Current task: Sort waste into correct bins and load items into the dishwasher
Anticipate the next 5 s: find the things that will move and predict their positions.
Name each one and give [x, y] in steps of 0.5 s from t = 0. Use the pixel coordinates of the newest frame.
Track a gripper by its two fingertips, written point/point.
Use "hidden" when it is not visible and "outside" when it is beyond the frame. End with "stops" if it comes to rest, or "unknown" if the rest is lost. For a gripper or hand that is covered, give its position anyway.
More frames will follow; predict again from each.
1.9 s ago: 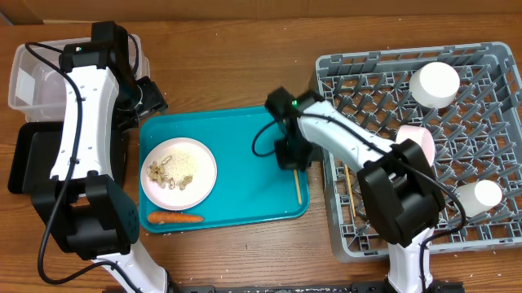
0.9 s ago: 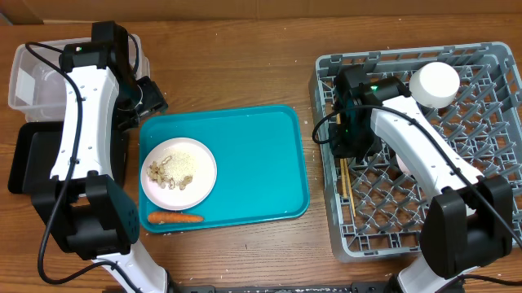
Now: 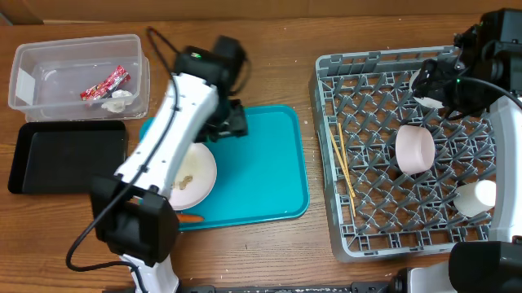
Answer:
pale pink plate: [179, 173] [179, 173] [179, 173] [180, 173] [184, 173] [184, 173] [183, 173] [183, 173] [183, 173] [177, 172] [163, 164]
rice and peanut scraps: [173, 170] [173, 170] [173, 170] [174, 170] [178, 170] [178, 170] [178, 170] [178, 170] [178, 170] [172, 169] [158, 162]
robot's left gripper: [207, 141]/[235, 136] [213, 164]/[239, 157] [213, 177]/[237, 169] [217, 171]/[241, 163] [213, 177]/[232, 173] [208, 177]/[223, 173] [212, 166]/[230, 161] [215, 163]/[229, 159] [218, 164]/[218, 164] [212, 173]/[212, 173] [205, 163]/[205, 163]
robot's right gripper: [412, 87]/[447, 98] [404, 86]/[438, 97] stops

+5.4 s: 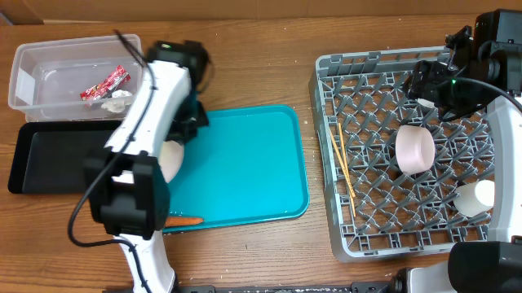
pale pink plate: [145, 152] [98, 145] [87, 135] [87, 125] [88, 117] [113, 123] [195, 118] [229, 130] [235, 136] [240, 142] [240, 142]
rice and peanut scraps: [143, 151] [94, 145] [82, 154] [85, 158] stops
robot's left gripper: [183, 145]/[183, 145] [129, 123]/[130, 123] [103, 111]/[103, 111] [83, 99]/[83, 99] [78, 99]/[78, 98] [108, 104]/[108, 104] [215, 109]/[215, 109] [260, 130]/[261, 131] [227, 120]/[246, 120] [127, 106]/[147, 90] [126, 107]/[146, 91]
robot's right gripper: [404, 89]/[436, 100] [404, 90]/[437, 101] [409, 94]/[443, 105] [410, 95]/[445, 106] [413, 97]/[448, 108] [413, 98]/[449, 109] [413, 99]/[449, 110] [413, 101]/[449, 112] [398, 68]/[435, 81] [280, 94]/[315, 91] [261, 136]/[286, 133]

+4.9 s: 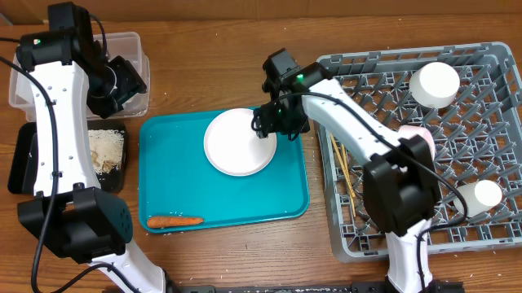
pale pink plate: [240, 142] [240, 142] [251, 119] [296, 105] [350, 92] [404, 79] [416, 68] [412, 69] [390, 82] [380, 86] [385, 87]
robot's right gripper: [260, 134]/[286, 131] [273, 140]/[277, 140] [282, 127]/[282, 127] [408, 40]/[409, 40] [463, 75]/[463, 75] [436, 90]/[436, 90] [442, 84]/[442, 84] [439, 81]/[439, 81] [415, 97]/[415, 97] [352, 102]/[377, 106] [384, 78]/[410, 90]

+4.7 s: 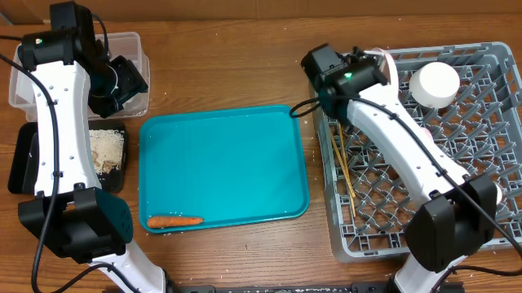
pale pink plate: [382, 86] [387, 87] [389, 86] [373, 89] [361, 90] stops
orange carrot: [175, 221] [175, 221] [175, 221] [175, 221] [175, 221] [175, 221] [175, 221] [175, 221] [175, 221] [180, 203] [184, 195]
robot's left gripper: [125, 107]/[146, 91] [134, 118]/[157, 103] [170, 124]/[195, 113] [176, 132]/[203, 122] [174, 132]/[205, 120] [175, 135]/[194, 126] [144, 168]/[181, 146] [159, 224]/[187, 193] [162, 234]/[185, 201] [165, 219]/[185, 190] [170, 206]/[183, 186]
robot's right gripper: [360, 101]/[386, 105] [430, 74]/[452, 89] [442, 88]/[449, 92] [386, 91]/[392, 93] [375, 96]/[387, 98] [392, 88]/[415, 94] [428, 93]/[454, 105] [432, 90]/[459, 103] stops

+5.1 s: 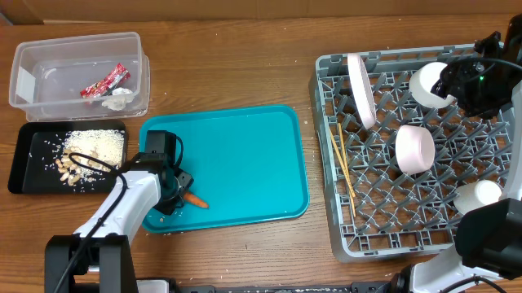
orange carrot: [184, 194] [183, 194] [174, 168] [118, 156] [78, 175] [81, 175] [80, 174] hidden hidden [80, 174] [80, 174]
robot's left gripper: [170, 204]/[182, 187] [175, 192]/[178, 189] [165, 163]/[169, 160] [81, 150]/[84, 145] [67, 175]/[70, 169] [69, 182]/[80, 162] [123, 125]/[146, 111] [152, 178]/[184, 164] [125, 189]/[169, 174] [122, 195]/[165, 177] [122, 195]/[165, 177]
robot's right gripper: [432, 91]/[459, 104] [434, 92]/[461, 105] [436, 93]/[464, 106] [436, 93]/[464, 106] [435, 94]/[463, 107] [434, 94]/[464, 108] [392, 85]/[429, 95] [370, 107]/[409, 115] [380, 120]/[424, 122] [385, 169]/[430, 172] [387, 164]/[433, 167]

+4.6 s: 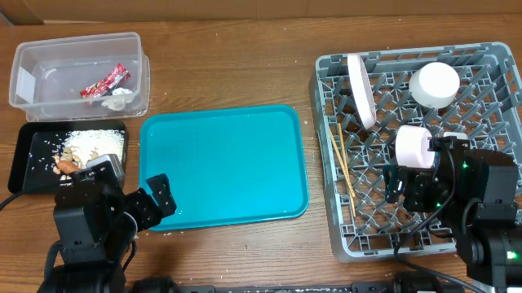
robot's left gripper: [122, 195]/[165, 177] [122, 196]/[165, 178] [121, 196]/[165, 178] [121, 196]/[165, 178] [121, 196]/[165, 178] [121, 196]/[165, 178] [121, 196]/[165, 178] [119, 192]/[163, 177] [126, 175]/[168, 167] stops
robot's right gripper: [385, 170]/[430, 172] [387, 158]/[433, 160] [385, 178]/[432, 172] [379, 162]/[424, 154] [372, 167]/[414, 161] stops

